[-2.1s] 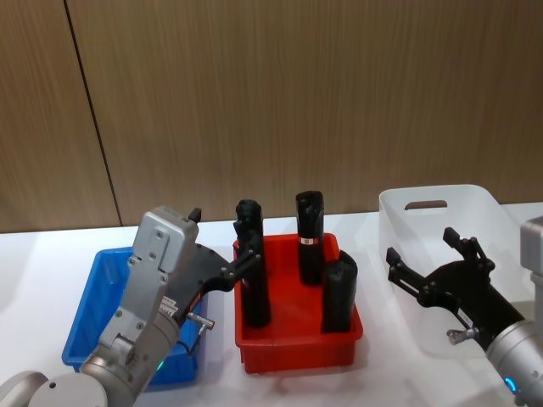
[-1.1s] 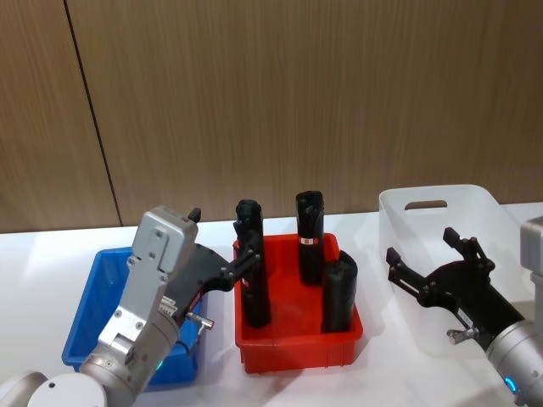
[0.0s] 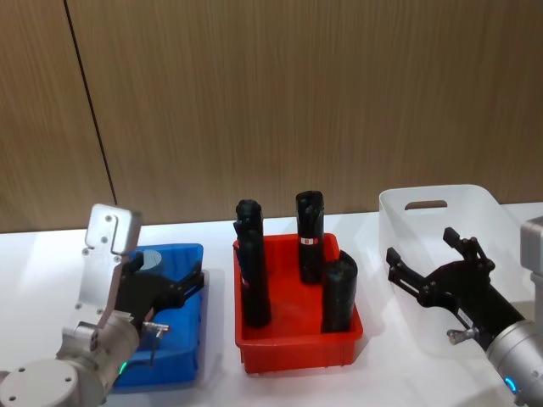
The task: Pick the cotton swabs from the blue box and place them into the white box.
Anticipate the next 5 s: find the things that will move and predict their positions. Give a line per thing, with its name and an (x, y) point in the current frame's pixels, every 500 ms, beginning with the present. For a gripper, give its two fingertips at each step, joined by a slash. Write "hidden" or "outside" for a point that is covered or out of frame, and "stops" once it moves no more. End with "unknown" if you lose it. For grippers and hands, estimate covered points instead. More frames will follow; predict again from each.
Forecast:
cotton swab jar with blue lid: (139, 322) (139, 322) (139, 322) (139, 322) (139, 322) (140, 322) (142, 320) (149, 306) (175, 277) (211, 260) (253, 259)
robot's left gripper: (138, 263)/(192, 272) (117, 286)/(170, 289) (114, 301)/(166, 303) (107, 309)/(159, 311) (104, 312)/(155, 314) (112, 312)/(160, 315) (122, 313)/(155, 315) (129, 294)/(162, 298) (157, 263)/(189, 271) (193, 243)/(223, 256) (235, 237)/(262, 255)

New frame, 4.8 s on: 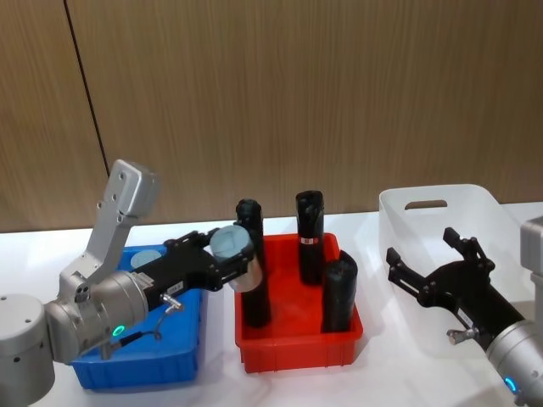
cotton swab jar with blue lid: (237, 258) (277, 261) (299, 271) (298, 281) stops
robot's left gripper: (219, 237)/(247, 253) (260, 238)/(285, 259) (285, 244)/(306, 271) (285, 252)/(304, 281) stops
robot's right gripper: (390, 250)/(445, 231) (390, 250)/(445, 231) (390, 250)/(445, 231) (390, 250)/(445, 231) (386, 252)/(440, 231) (365, 264)/(414, 236) (342, 288)/(382, 250) (318, 321)/(348, 273) (300, 325)/(327, 277) (301, 313)/(330, 267) (290, 319)/(319, 273)

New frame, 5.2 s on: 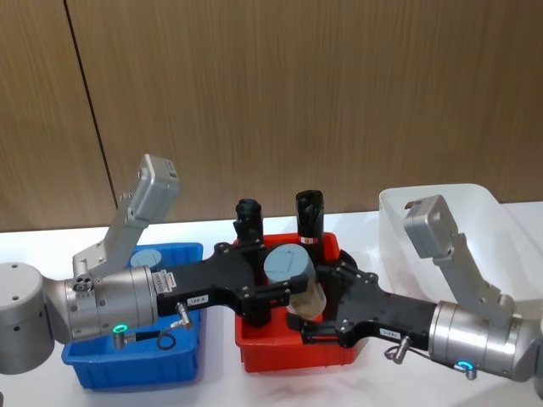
cotton swab jar with blue lid: (295, 282) (295, 281) (293, 280) (308, 268) (357, 245) (416, 230) (458, 231) (478, 309) (483, 309) stops
robot's left gripper: (283, 253)/(302, 282) (283, 253)/(302, 282) (280, 249)/(304, 287) (277, 246)/(305, 290) (277, 246)/(305, 290) (277, 246)/(305, 290) (277, 246)/(305, 290) (277, 246)/(305, 290) (277, 246)/(305, 290) (268, 241)/(302, 282) (254, 234)/(294, 272)
robot's right gripper: (286, 317)/(315, 271) (277, 309)/(304, 267) (275, 302)/(295, 272) (286, 289)/(307, 262) (339, 258)/(363, 236) (399, 237)/(426, 221) (438, 240)/(466, 228) (441, 249)/(481, 232) (439, 248)/(482, 231) (420, 252)/(464, 233) (402, 253)/(450, 233)

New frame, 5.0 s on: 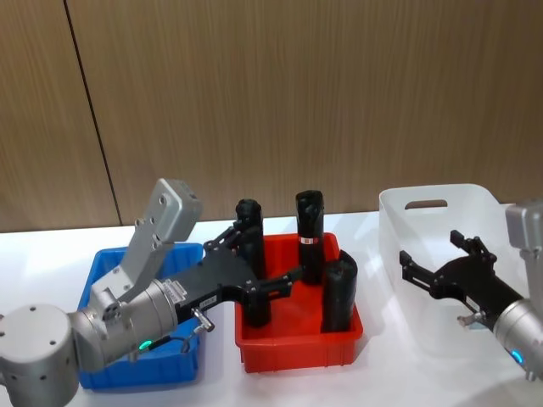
robot's left gripper: (254, 234)/(294, 272) (238, 228)/(283, 262) (218, 221)/(268, 251) (198, 217)/(253, 242) stops
robot's right gripper: (402, 253)/(450, 233) (391, 251)/(444, 231) (390, 250)/(445, 231) (390, 250)/(445, 231) (389, 251)/(444, 231) (378, 261)/(429, 238) (358, 272)/(404, 248) (340, 283)/(382, 257) (325, 286)/(365, 260) (314, 286)/(353, 260) (317, 278)/(342, 262)

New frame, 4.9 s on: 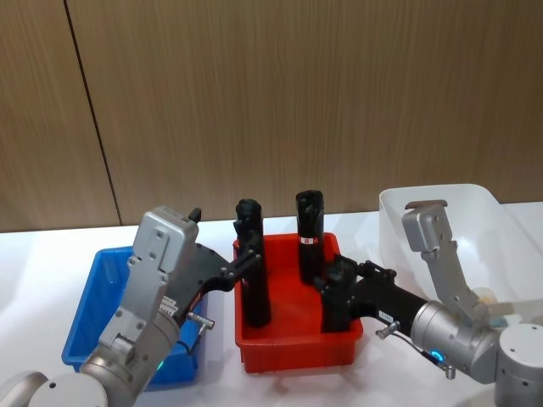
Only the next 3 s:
black roll of trash bags: (339, 297) (334, 291) (346, 245) (386, 230) (425, 215) (457, 208) (457, 236)
robot's right gripper: (315, 281)/(344, 262) (317, 265)/(337, 252) (332, 213)/(354, 199) (390, 156)/(414, 144) (436, 148)/(461, 137) (443, 176)/(466, 166) (438, 190)/(473, 177)

